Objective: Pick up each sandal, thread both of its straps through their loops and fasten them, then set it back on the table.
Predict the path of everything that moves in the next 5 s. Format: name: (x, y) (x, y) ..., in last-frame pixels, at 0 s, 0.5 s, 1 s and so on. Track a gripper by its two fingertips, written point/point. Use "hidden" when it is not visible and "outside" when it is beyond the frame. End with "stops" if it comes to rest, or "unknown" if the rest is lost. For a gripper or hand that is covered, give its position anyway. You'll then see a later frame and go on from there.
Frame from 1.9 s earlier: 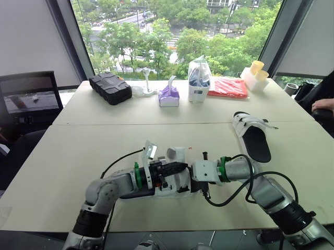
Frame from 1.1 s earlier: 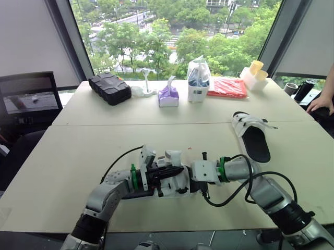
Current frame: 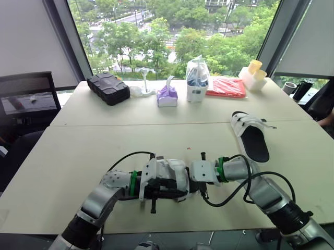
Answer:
white sandal with black insole: (158, 182) (157, 182) (158, 181) (160, 178) (162, 176) (161, 177) (159, 176) (158, 174) (159, 171) (160, 168) (161, 164)
left gripper: (186, 192)/(186, 194) (166, 187)/(170, 218) (172, 203)/(177, 234) (181, 197)/(188, 226) (188, 207)/(188, 209) (182, 224)/(182, 226) (174, 205)/(173, 207) (171, 182)/(171, 184) (177, 169)/(177, 171) (183, 162)/(183, 164) (188, 150)/(188, 151)

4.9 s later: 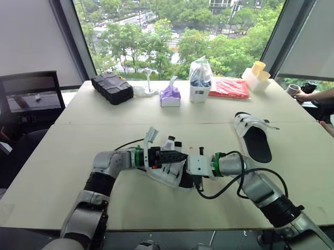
white sandal with black insole: (161, 165) (162, 162) (161, 161) (160, 162) (158, 168) (158, 176) (159, 175) (160, 175) (162, 174) (162, 160) (153, 138)
left gripper: (188, 156)/(188, 157) (188, 126)/(188, 127) (139, 136)/(145, 151) (151, 153)/(151, 156) (150, 167)/(150, 169) (157, 172)/(157, 174) (156, 154)/(158, 176) (164, 147)/(161, 172) (179, 149)/(172, 168) (178, 136)/(174, 149) (158, 116)/(162, 122)
right gripper: (185, 168)/(185, 170) (184, 167)/(184, 170) (184, 168)/(184, 170) (185, 169)/(185, 171) (184, 167)/(184, 170) (178, 151)/(178, 153) (190, 155)/(190, 157) (197, 155)/(197, 157) (200, 157)/(200, 159) (201, 156)/(201, 158) (198, 150)/(198, 151)

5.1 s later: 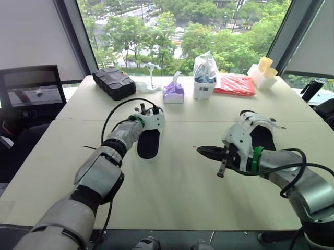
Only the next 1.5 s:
left gripper: (153, 111)/(159, 117) (151, 109)/(163, 121) (148, 111)/(163, 129) (142, 124)/(163, 149)

